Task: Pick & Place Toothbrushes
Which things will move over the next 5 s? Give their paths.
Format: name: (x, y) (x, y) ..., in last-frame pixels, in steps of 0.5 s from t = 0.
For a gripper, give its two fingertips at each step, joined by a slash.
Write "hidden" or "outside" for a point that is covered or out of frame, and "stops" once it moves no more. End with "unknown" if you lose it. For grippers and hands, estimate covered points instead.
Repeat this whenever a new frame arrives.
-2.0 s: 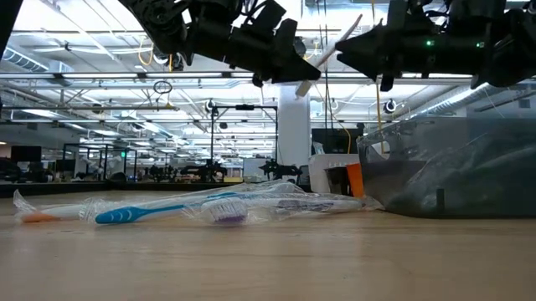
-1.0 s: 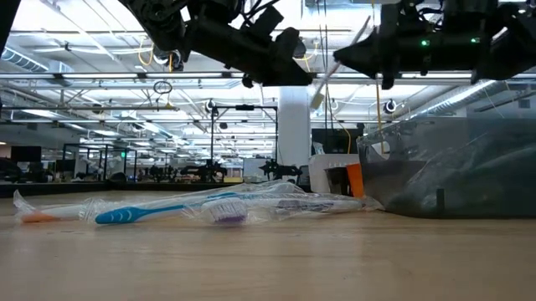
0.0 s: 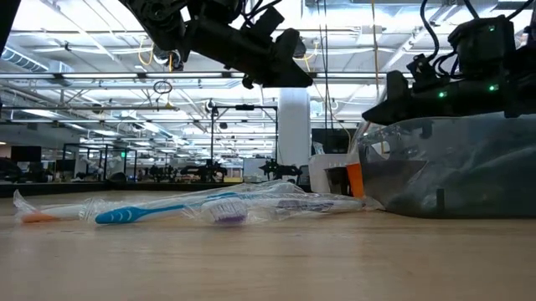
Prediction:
wrapped white toothbrush with yellowish bristles: (365, 125) (364, 143) (373, 152) hidden hidden hidden hidden hidden hidden hidden hidden
wrapped teal and white toothbrush: (239, 195) (239, 195) (239, 195) (239, 195) (239, 195) (239, 195) (240, 194) (249, 185) (280, 126) (317, 64) (324, 61)
wrapped blue toothbrush: (159, 209) (159, 209) (159, 209) (159, 209) (159, 209) (159, 209) (159, 209) (119, 204) (103, 202) stops
wrapped orange and white toothbrush: (75, 212) (75, 212) (75, 212) (75, 212) (75, 212) (75, 212) (75, 212) (54, 202) (47, 198) stops
robot's left gripper: (310, 82)/(313, 81) (310, 83)/(313, 81) (310, 83)/(313, 82) (305, 104)/(308, 103) (258, 162)/(262, 159) (250, 181)/(266, 172) (258, 204)/(277, 193) (268, 194)/(269, 194) (302, 115)/(302, 115) (331, 37)/(332, 36) (338, 38)/(338, 37)
robot's right gripper: (365, 116)/(366, 117) (364, 124)/(369, 128) (367, 117)/(382, 122) (368, 91)/(381, 98) (364, 79)/(373, 89) (365, 77)/(372, 87) (365, 74)/(373, 84) (365, 77)/(373, 86) (364, 73)/(369, 86) (359, 46)/(359, 67) (346, 31)/(345, 54)

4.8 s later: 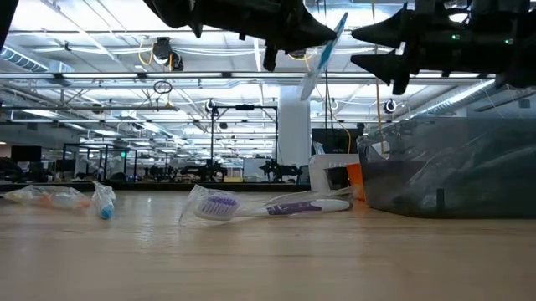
wrapped teal and white toothbrush: (323, 59) (325, 64) (327, 64) (328, 66) (343, 87) (357, 108) (357, 122) hidden hidden hidden hidden
robot's left gripper: (335, 35)/(336, 34) (338, 39)/(338, 38) (338, 41)/(339, 39) (326, 58)/(334, 51) (323, 67)/(333, 58) (322, 74)/(332, 65) (322, 75)/(332, 66) (322, 76)/(332, 67) (311, 99)/(320, 91) (287, 121)/(297, 108) (273, 204)/(288, 198)
robot's right gripper: (354, 37)/(353, 59) (336, 27)/(336, 47) (336, 33)/(336, 35) (337, 37)/(337, 38) (349, 52)/(349, 53) (362, 78)/(363, 79) (360, 95)/(362, 96) (358, 101)/(366, 105) (353, 82)/(362, 89) (338, 74)/(342, 84) (338, 65)/(339, 76)

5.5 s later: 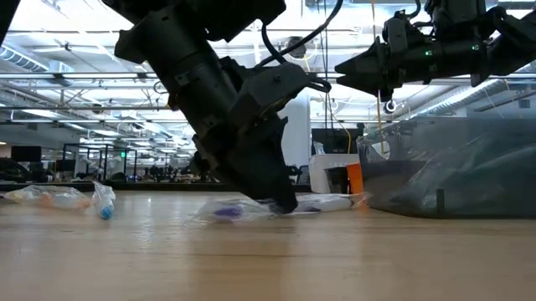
wrapped purple and white toothbrush: (277, 207) (259, 199) (268, 114) (296, 81) (311, 71) (320, 68) (324, 75) (345, 96) (371, 120) (379, 112) (385, 132)
robot's left gripper: (271, 219)/(281, 217) (266, 203)/(266, 203) (274, 117)/(274, 116) (301, 74)/(301, 74) (310, 61)/(311, 60) (325, 64)/(326, 64) (321, 69)/(326, 65) (319, 73)/(326, 69) (313, 84)/(320, 80) (310, 88)/(318, 85) (310, 89)/(317, 85)
robot's right gripper: (338, 70)/(339, 80) (338, 72)/(339, 82) (338, 74)/(340, 84) (338, 72)/(339, 83) (339, 50)/(337, 64) (340, 43)/(338, 55) (340, 43)/(339, 45) (364, 52)/(364, 53) (386, 79)/(386, 80) (398, 77)/(398, 78) (407, 88)/(407, 89)

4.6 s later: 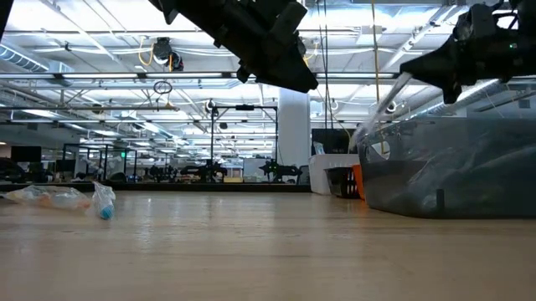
wrapped purple and white toothbrush: (380, 110) (386, 138) (386, 139) (392, 135) hidden hidden hidden hidden hidden hidden hidden
wrapped blue toothbrush: (103, 202) (103, 202) (103, 202) (103, 202) (103, 202) (103, 202) (103, 202) (103, 202) (103, 202) (103, 202) (119, 194)
robot's left gripper: (310, 88)/(317, 85) (310, 88)/(317, 85) (311, 87)/(318, 84) (311, 87)/(318, 84) (311, 87)/(318, 84) (294, 105)/(301, 102) (159, 154)/(168, 156) (100, 153)/(116, 154) (79, 172)/(98, 175) (83, 179)/(108, 181) (93, 205)/(125, 208)
robot's right gripper: (401, 70)/(401, 71) (405, 98)/(405, 99) (404, 109)/(404, 111) (404, 108)/(404, 115) (402, 97)/(403, 105) (405, 77)/(401, 89) (405, 74)/(399, 86) (402, 74)/(397, 87) (406, 68)/(398, 82) stops

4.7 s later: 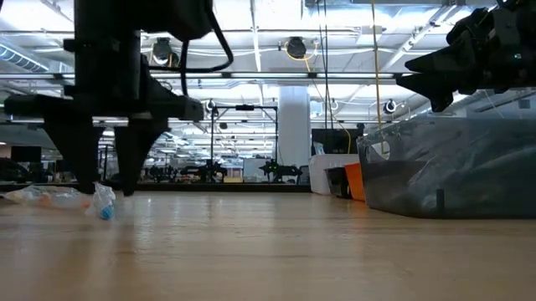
wrapped blue toothbrush: (103, 202) (130, 189) (158, 175) (240, 119) (306, 71) (319, 62) (318, 62) (319, 66) (329, 82) (342, 107) (348, 132)
robot's left gripper: (83, 191)/(117, 195) (106, 206)/(121, 208) (157, 191)/(159, 191) (299, 89)/(300, 88) (327, 57)/(327, 56) (326, 57)/(327, 56) (324, 61)/(325, 60) (318, 65)/(322, 62) (308, 76)/(317, 70) stops
robot's right gripper: (406, 67)/(398, 81) (405, 66)/(397, 80) (405, 66)/(397, 80) (395, 61)/(388, 77) (380, 45)/(373, 62) (344, 32)/(340, 49) (324, 35)/(322, 47) (323, 43)/(322, 44) (333, 55)/(333, 56) (349, 84)/(350, 84) (353, 106)/(353, 106)

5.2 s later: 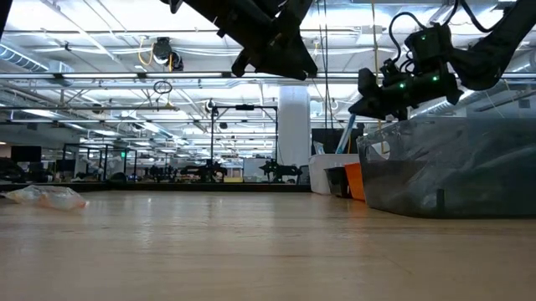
wrapped blue toothbrush: (347, 134) (360, 138) hidden hidden hidden hidden hidden hidden hidden hidden hidden
wrapped orange and white toothbrush: (46, 198) (46, 198) (46, 198) (46, 198) (46, 198) (43, 198) (33, 199) (37, 198) (58, 188) (156, 135) (254, 82)
robot's left gripper: (308, 76)/(317, 70) (308, 76)/(317, 70) (301, 86)/(311, 82) (285, 103)/(294, 99) (167, 148)/(166, 152) (72, 177)/(54, 181) (42, 180)/(19, 183) (41, 188)/(16, 191) (25, 211)/(21, 211) (117, 176)/(117, 176) (269, 86)/(269, 86)
robot's right gripper: (352, 109)/(352, 109) (350, 107)/(354, 110) (350, 99)/(358, 105) (358, 83)/(366, 89) (347, 66)/(350, 75) (345, 59)/(346, 68) (345, 59)/(346, 69) (345, 59)/(346, 68) (345, 59)/(346, 69) (345, 65)/(346, 75) (345, 52)/(343, 63)

